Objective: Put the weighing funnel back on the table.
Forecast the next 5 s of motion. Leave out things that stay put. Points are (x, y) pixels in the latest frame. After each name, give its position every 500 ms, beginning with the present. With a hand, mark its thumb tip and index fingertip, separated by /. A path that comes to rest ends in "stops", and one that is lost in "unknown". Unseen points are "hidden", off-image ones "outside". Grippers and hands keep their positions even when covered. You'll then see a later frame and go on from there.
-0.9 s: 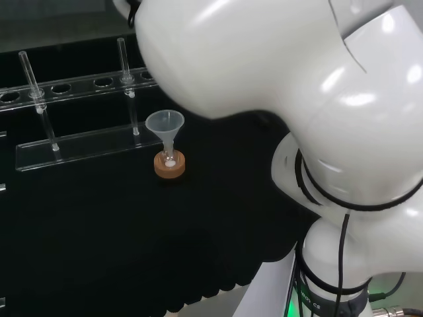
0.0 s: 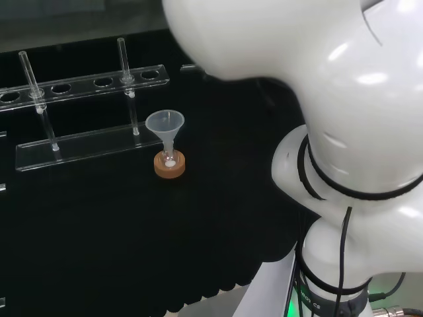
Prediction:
glass weighing funnel: (201, 68) (212, 63) (220, 63) (217, 61) (220, 80) (221, 95) (221, 105) (219, 110) (215, 113) (214, 114) (209, 115)
five-fingered robot hand: (210, 73)/(208, 62) (221, 69)/(219, 58) (230, 68)/(226, 57) (227, 66)/(223, 55) (229, 83)/(225, 73) (231, 98)/(227, 88) (230, 108)/(226, 98) (228, 112)/(224, 102) (224, 115)/(220, 106) (223, 115)/(220, 106) (217, 116)/(214, 107)

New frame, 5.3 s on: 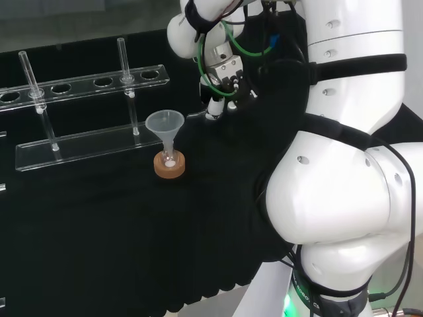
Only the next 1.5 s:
glass weighing funnel: (203, 116) (214, 115) (218, 115) (219, 114)
five-fingered robot hand: (211, 118)/(208, 108) (222, 116)/(218, 106) (227, 114)/(223, 105) (227, 112)/(224, 104)

